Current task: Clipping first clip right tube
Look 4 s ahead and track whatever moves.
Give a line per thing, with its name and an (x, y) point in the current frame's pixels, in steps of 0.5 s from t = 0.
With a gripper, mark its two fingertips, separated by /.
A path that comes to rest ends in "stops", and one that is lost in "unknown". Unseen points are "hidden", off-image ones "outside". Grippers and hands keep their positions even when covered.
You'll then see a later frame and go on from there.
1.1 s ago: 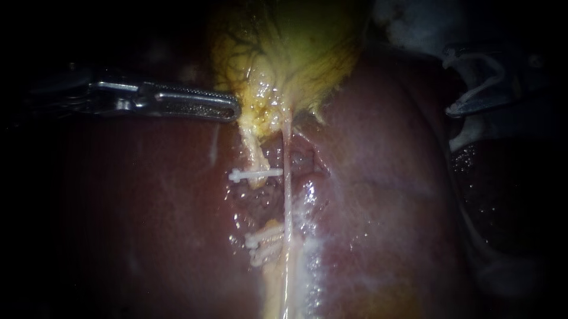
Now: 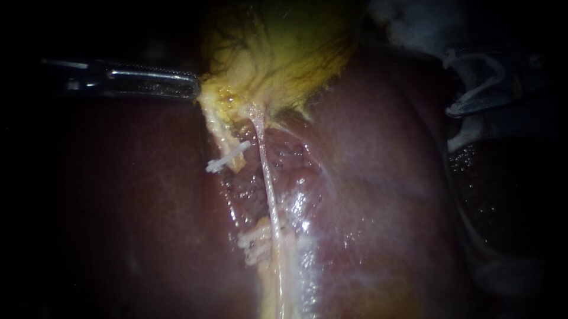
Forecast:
white surgical clip: (472, 79) (435, 116) (397, 152) (351, 183) (312, 208) (297, 210) (282, 223) (275, 246) (272, 248)
right gripper: (446, 52)/(447, 113) (405, 90)/(412, 153) (364, 128)/(376, 191) (322, 164)/(332, 221) (285, 194)/(294, 244) (270, 199)/(279, 244) (256, 211)/(268, 256) (243, 238)/(265, 282) (242, 244)/(262, 282)

